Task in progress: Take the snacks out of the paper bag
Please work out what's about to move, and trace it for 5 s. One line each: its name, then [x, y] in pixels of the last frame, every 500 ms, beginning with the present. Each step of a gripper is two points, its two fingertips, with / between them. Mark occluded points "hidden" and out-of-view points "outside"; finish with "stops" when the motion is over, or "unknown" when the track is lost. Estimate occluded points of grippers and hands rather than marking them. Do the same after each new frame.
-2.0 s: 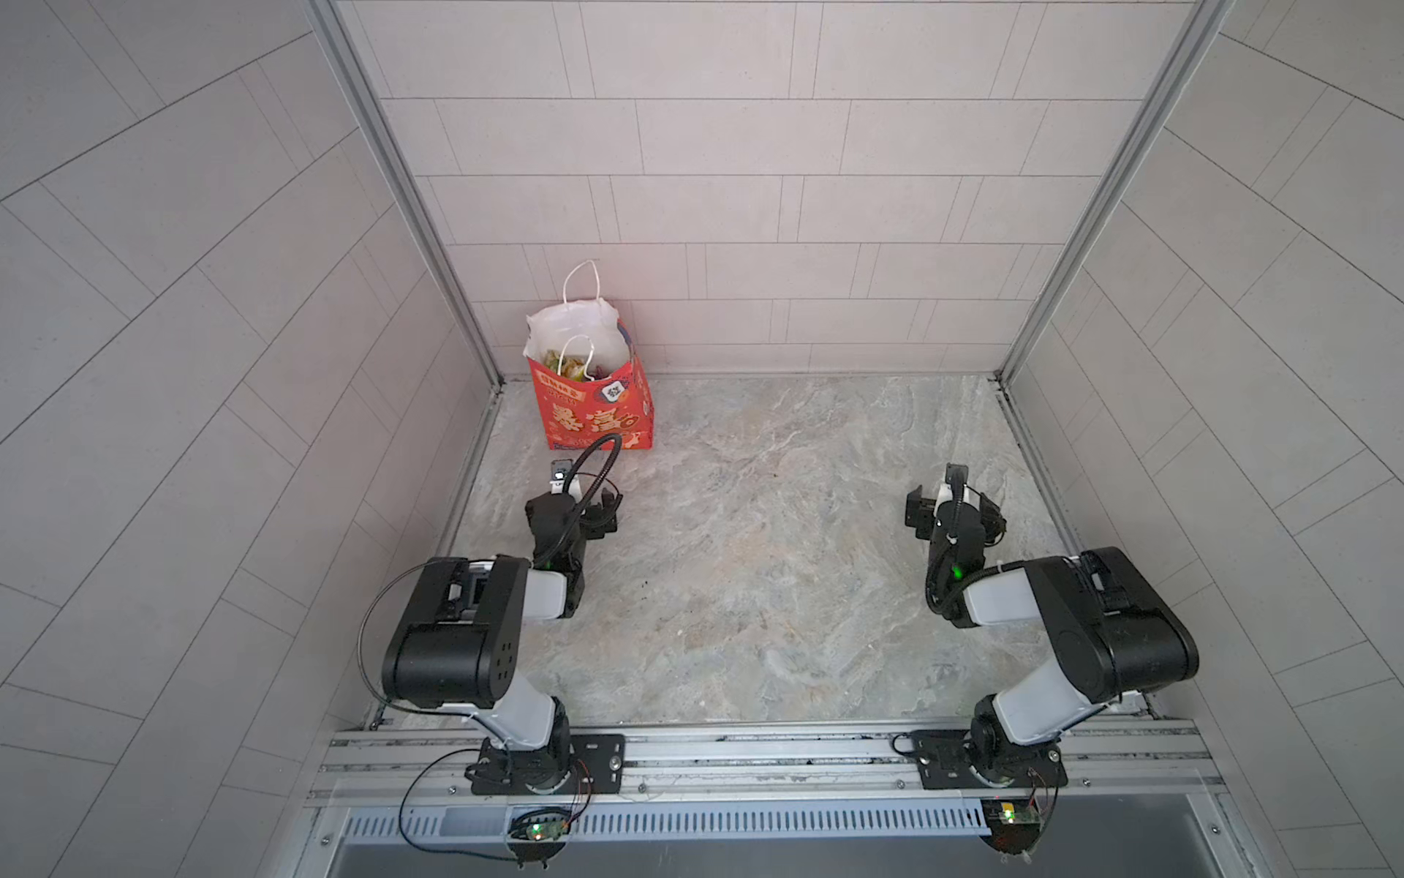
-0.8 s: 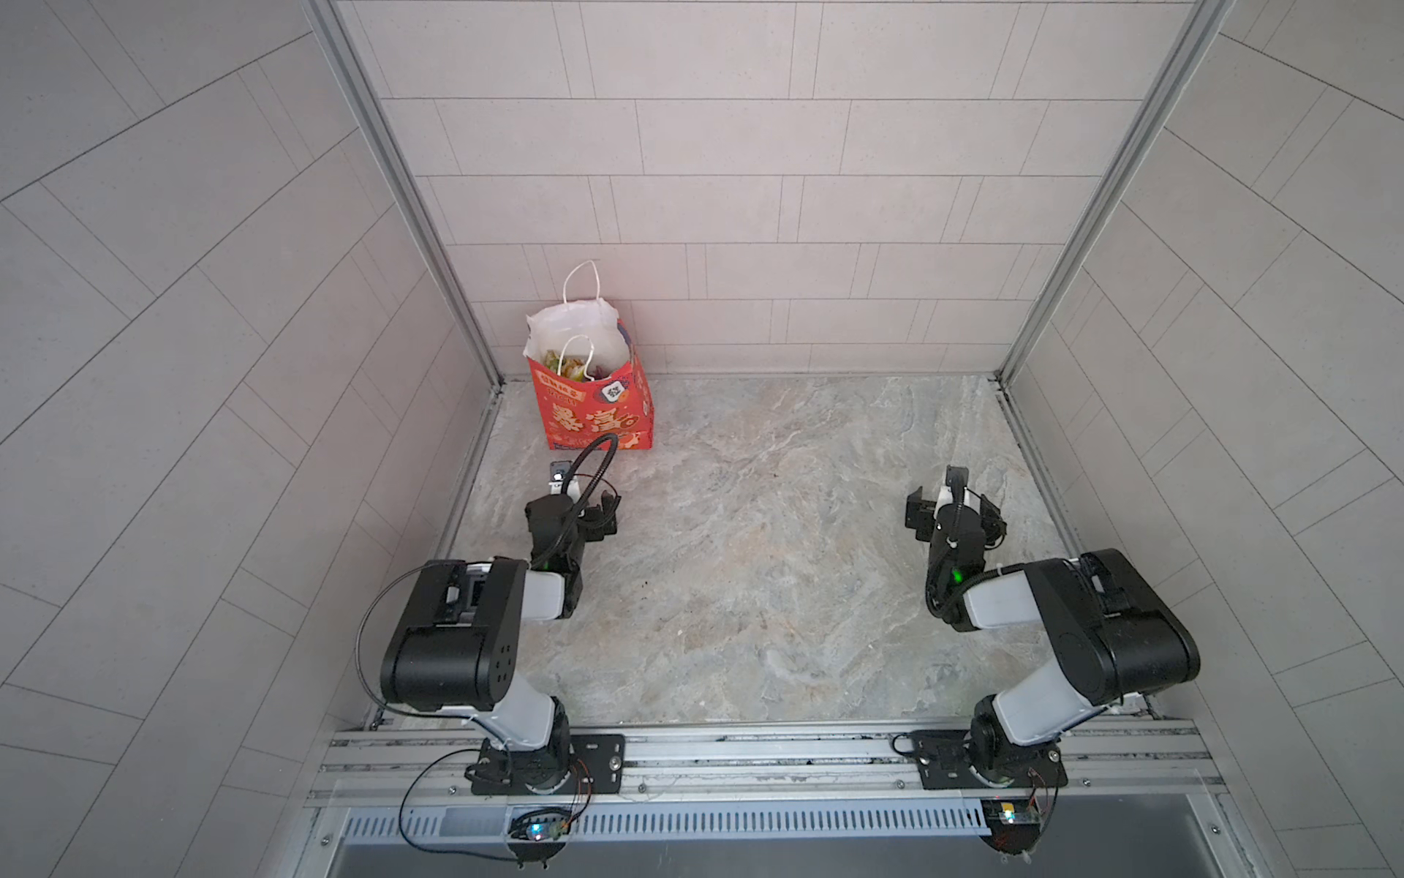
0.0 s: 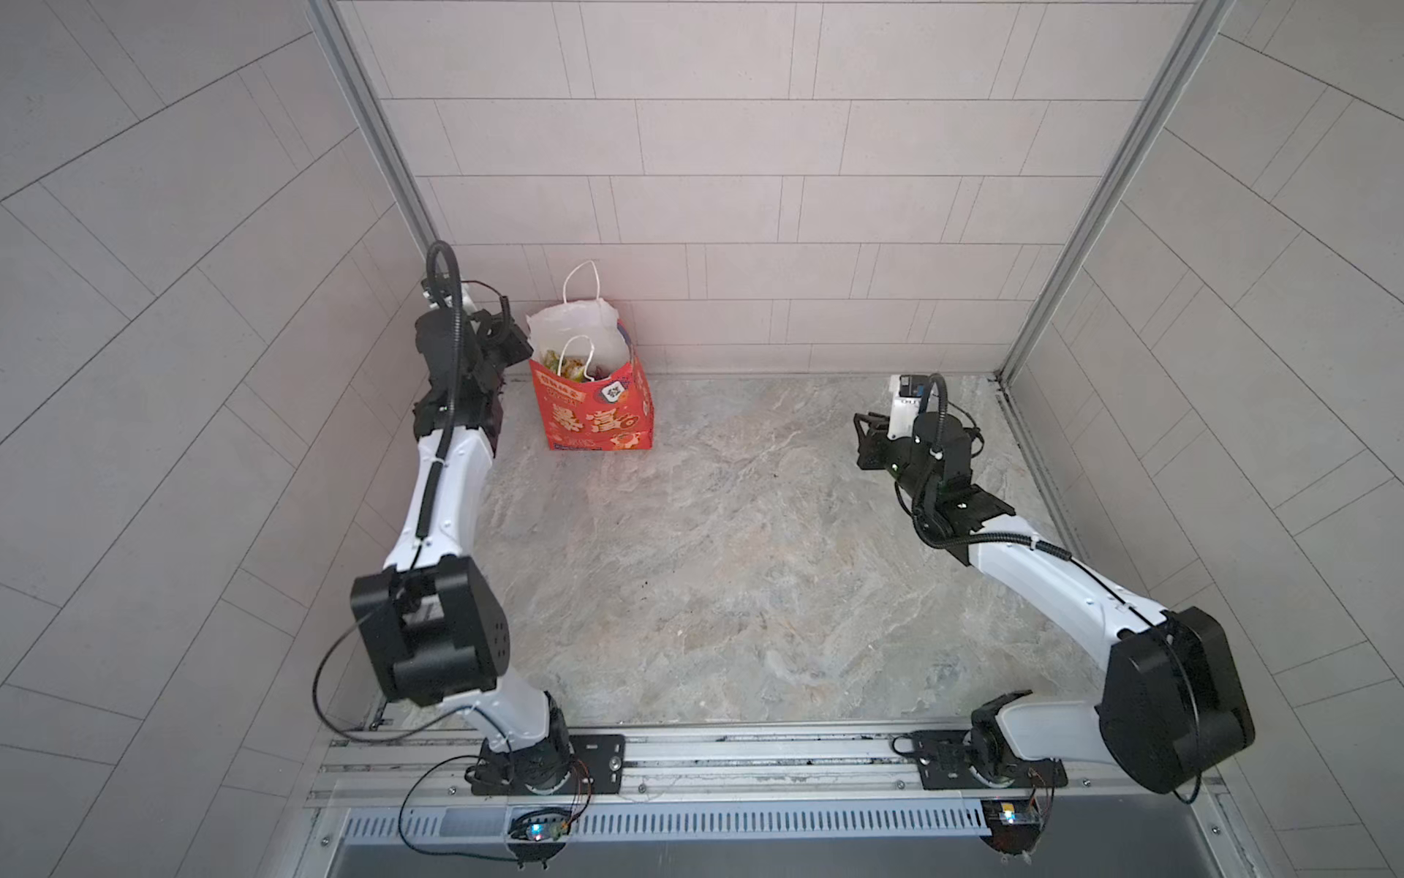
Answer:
red paper bag: [590, 384] [590, 384] [590, 384] [594, 384] [647, 404] [696, 431] [730, 444] [744, 450] stops
yellow snack packet: [564, 367] [564, 367] [564, 367] [575, 369] [627, 391] [673, 419] [706, 435] [721, 445] stops
left gripper: [505, 309]/[524, 336] [498, 342]/[518, 356] [520, 360]/[531, 378] [531, 364]/[537, 384] [586, 380]/[592, 399] [634, 413]/[641, 434] [670, 432]/[677, 454] [687, 433]/[692, 458] [678, 342]/[679, 374] [713, 380]/[699, 414] [715, 389]/[695, 419]
right gripper: [856, 415]/[886, 417] [840, 443]/[864, 441] [803, 454]/[829, 448] [807, 439]/[836, 435] [807, 410]/[838, 413] [850, 418]/[877, 419] [870, 428]/[898, 426] [865, 455]/[891, 451] [870, 464]/[894, 460] [864, 468]/[888, 463] [860, 476]/[884, 471]

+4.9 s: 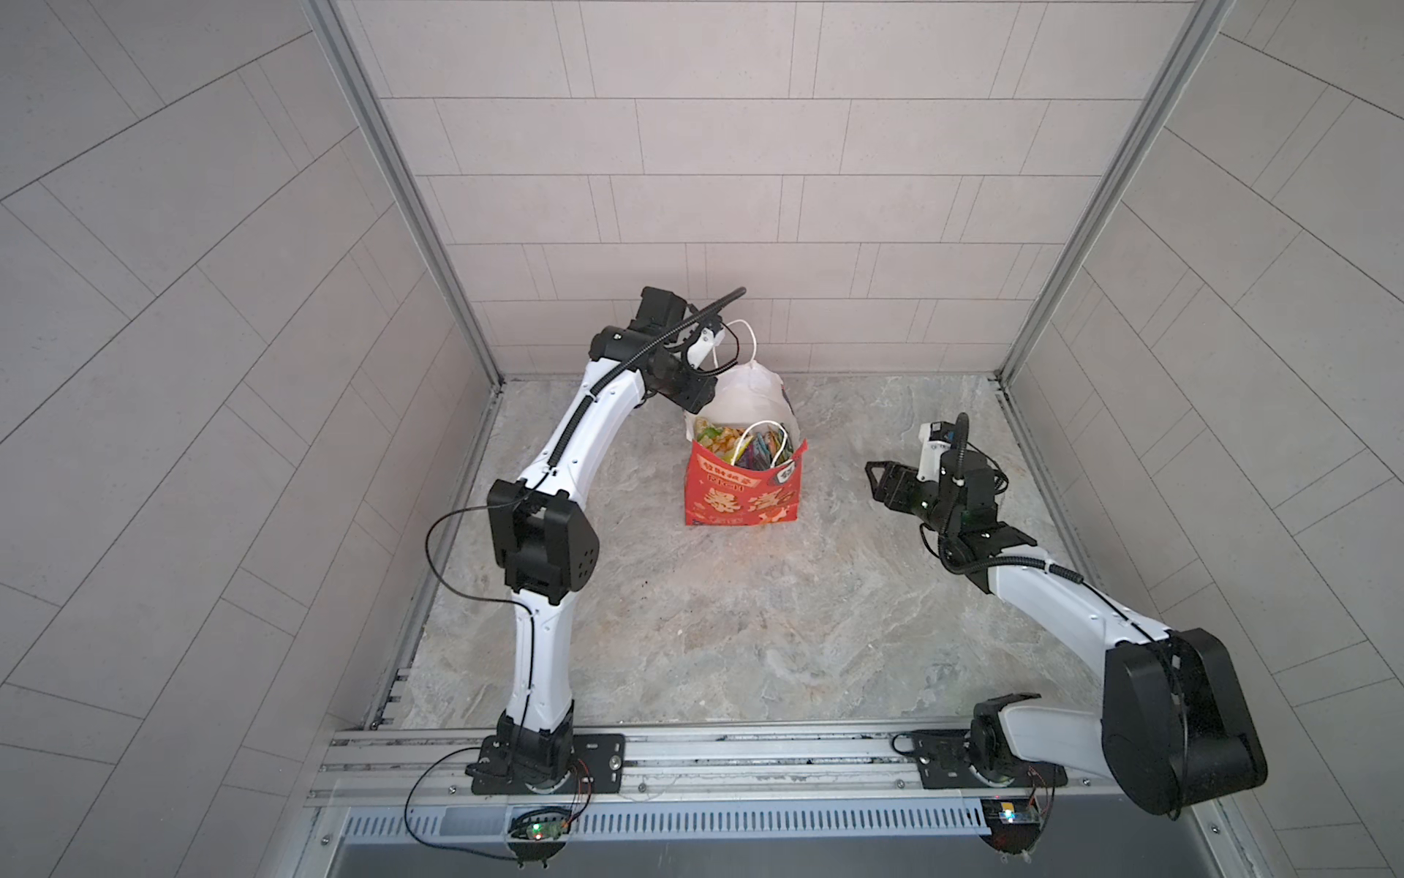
red paper bag: [744, 450] [744, 450] [744, 452] [745, 460] [742, 465] [738, 469] [742, 487] stops
yellow snack packet: [717, 443] [717, 443] [720, 448] [721, 470] [718, 483] [716, 489] [718, 499] stops
left gripper: [715, 389]/[695, 419] [715, 393]/[694, 419] [702, 410]/[693, 417] [702, 432]/[695, 438] [697, 449]/[690, 453] [688, 467]/[681, 471] [692, 486]/[685, 491] stops
right gripper: [864, 468]/[888, 463] [841, 510]/[864, 502] [810, 547]/[834, 533] [794, 540]/[814, 522] [781, 529]/[798, 506] [789, 511]/[803, 488] [816, 489]/[839, 478] [786, 489]/[812, 477] [741, 499]/[766, 482] [731, 501]/[755, 483] [722, 502]/[745, 485]

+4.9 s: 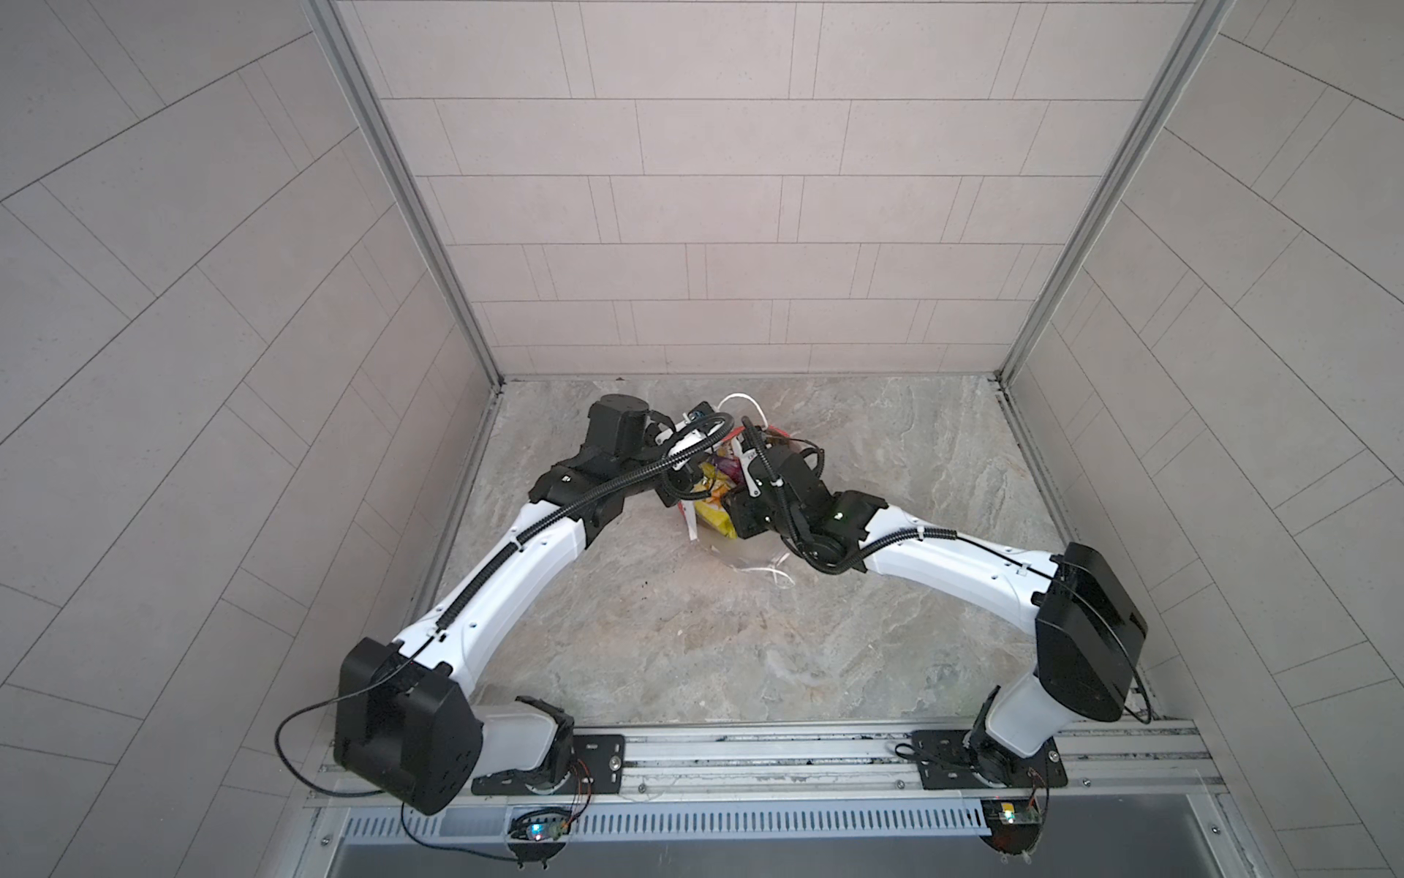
yellow snack packet: [717, 503] [717, 504] [717, 506] [725, 505] [741, 497] [809, 471] [913, 438] [974, 445] [995, 471] [993, 482] [975, 477]
right gripper: [722, 503]/[746, 485] [720, 501]/[740, 486] [721, 499]/[731, 490] [734, 501]/[740, 494] [759, 500]/[763, 494] [839, 479]/[843, 473] [937, 452]/[942, 448] [985, 456]/[991, 453] [996, 474]/[1002, 472] [985, 484]/[994, 482] [961, 473]/[986, 471]

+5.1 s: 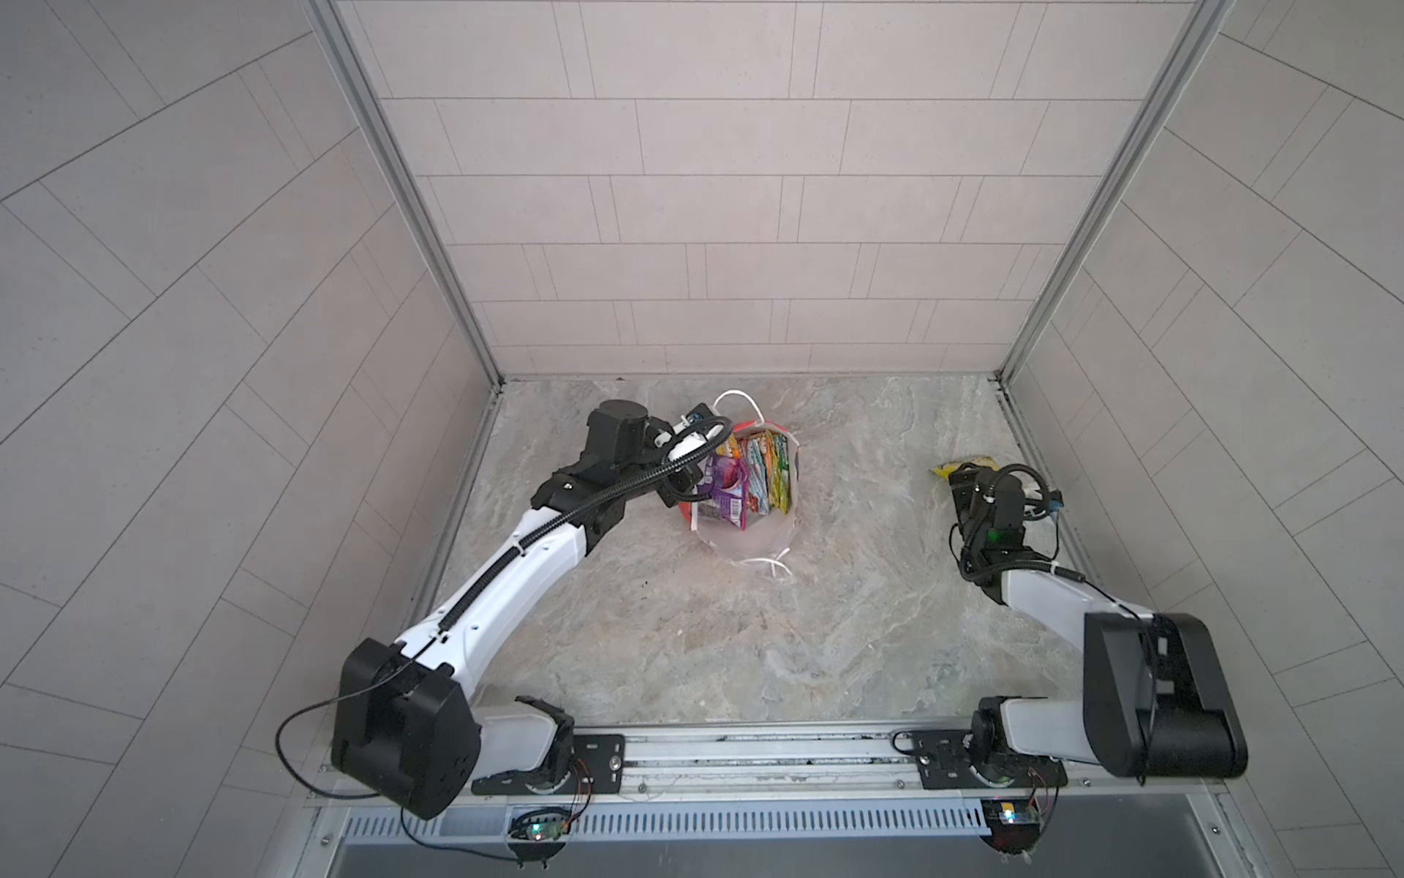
yellow snack packet: [972, 476] [974, 481] [982, 487] [988, 491] [999, 487] [1003, 487] [998, 489] [989, 485] stops
right gripper: [957, 470]/[985, 468] [1003, 437]/[1031, 424] [966, 457]/[997, 469] [960, 456]/[988, 478] [979, 444]/[1008, 464] [982, 461]/[1022, 471] [979, 471]/[1023, 477] [971, 467]/[1013, 481] [968, 460]/[1007, 481] [959, 444]/[995, 465] [860, 464]/[888, 465]

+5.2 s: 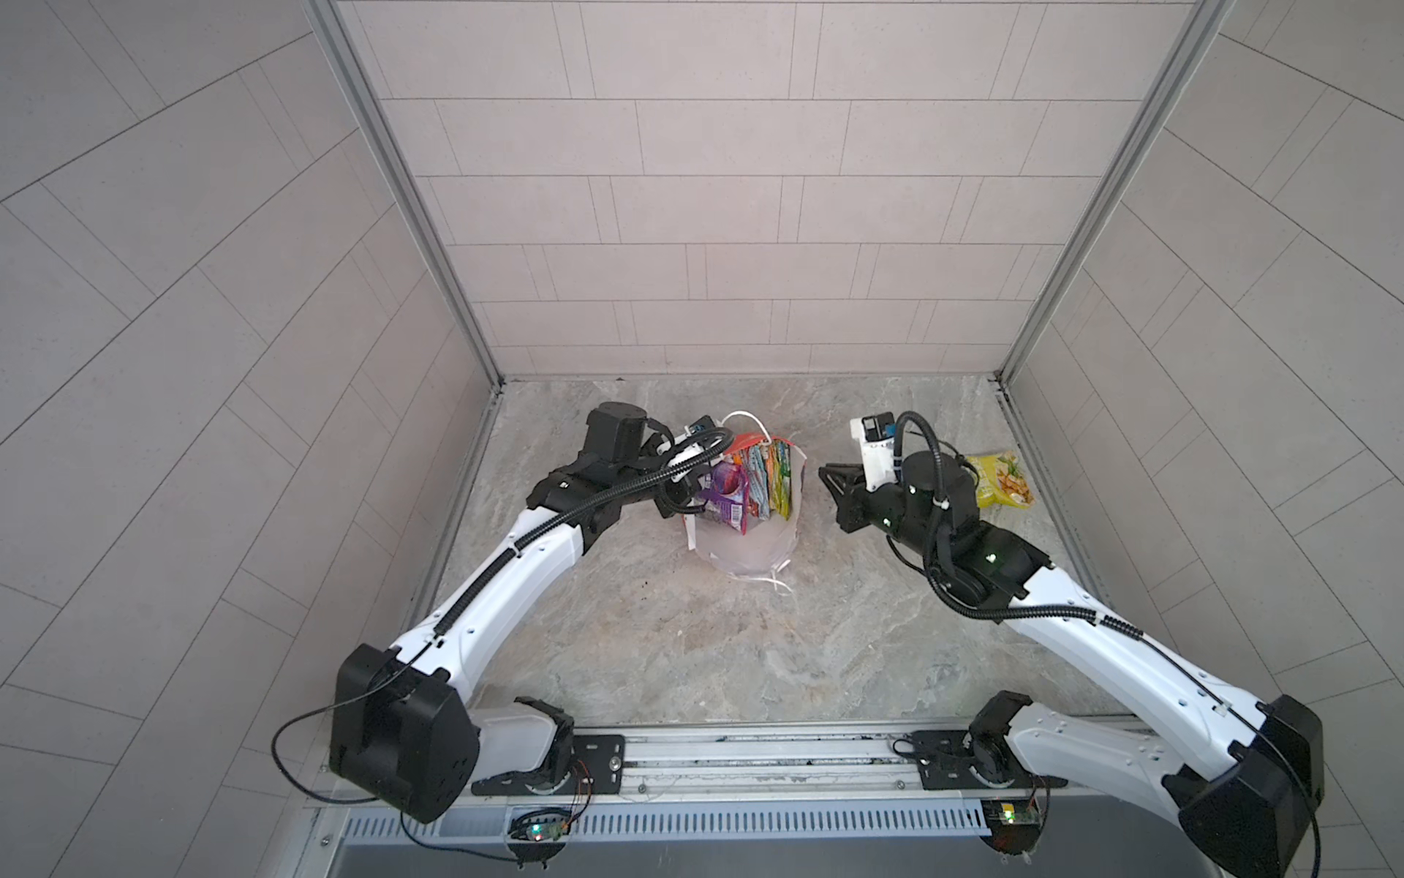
purple snack packet: [726, 496] [726, 498] [724, 498] [724, 496] [721, 493] [720, 491] [723, 492] [731, 505] [733, 526] stops
right gripper: [820, 472]/[845, 465] [766, 498]/[788, 488] [728, 503]/[750, 492] [721, 506]/[743, 494] [716, 503]/[735, 493] [721, 502]/[727, 496] [729, 500]/[736, 494] [745, 499]/[752, 492] [759, 489]/[772, 481] [740, 535]/[757, 510] [728, 559]/[745, 523]

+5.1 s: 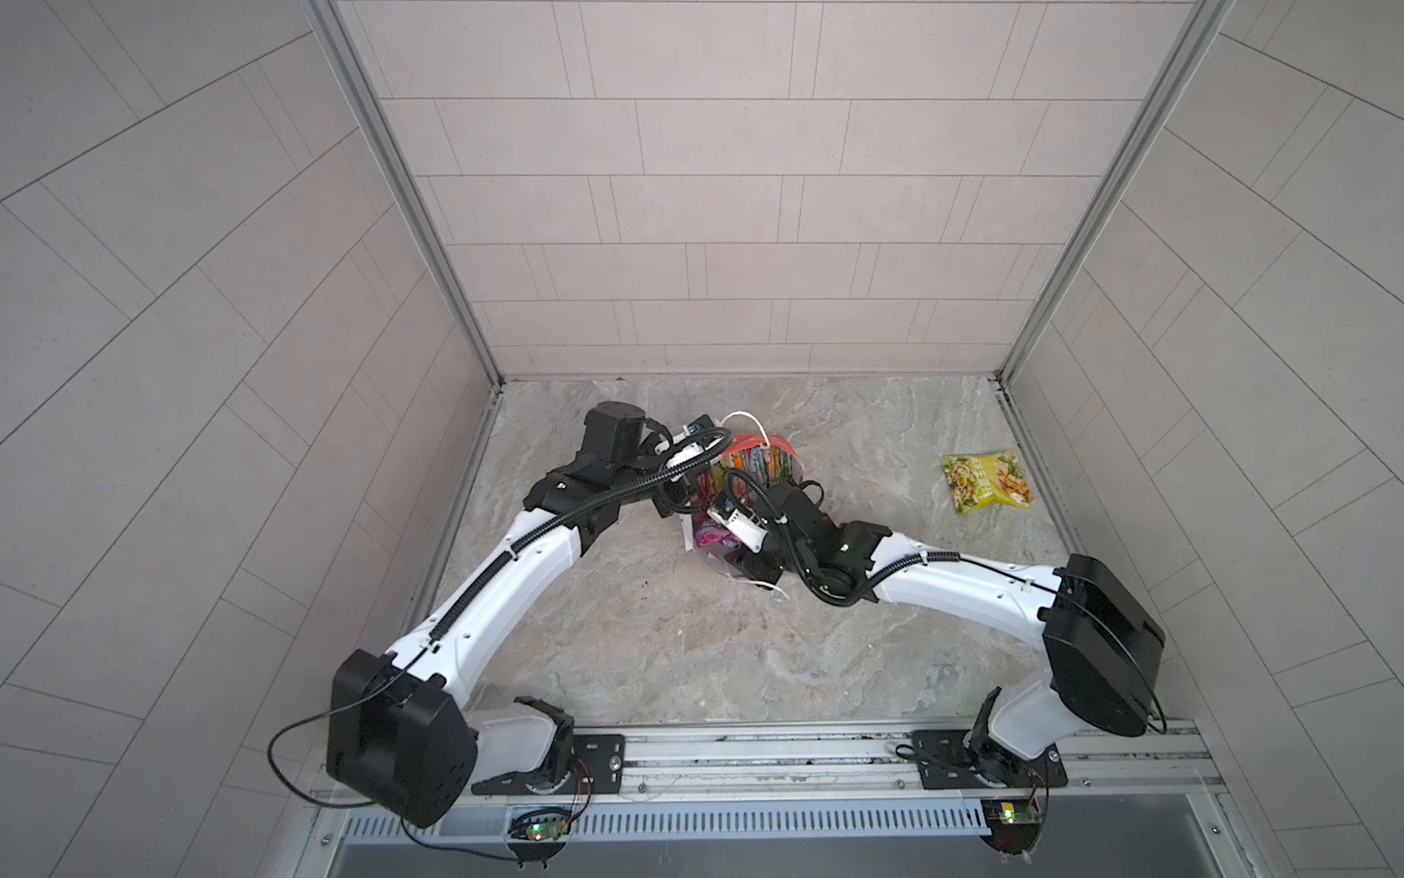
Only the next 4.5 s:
purple snack packet: [728, 536] [726, 533] [726, 532] [729, 529] [745, 518] [797, 499] [872, 469] [906, 458] [913, 486] [922, 489]
right gripper: [726, 562]/[744, 525] [731, 551]/[741, 529] [728, 543]/[736, 529] [732, 534]/[738, 526] [762, 521]/[766, 515] [827, 509]/[832, 503] [888, 482]/[894, 476] [899, 462]/[906, 459] [899, 482]/[908, 480] [899, 485]/[915, 477]

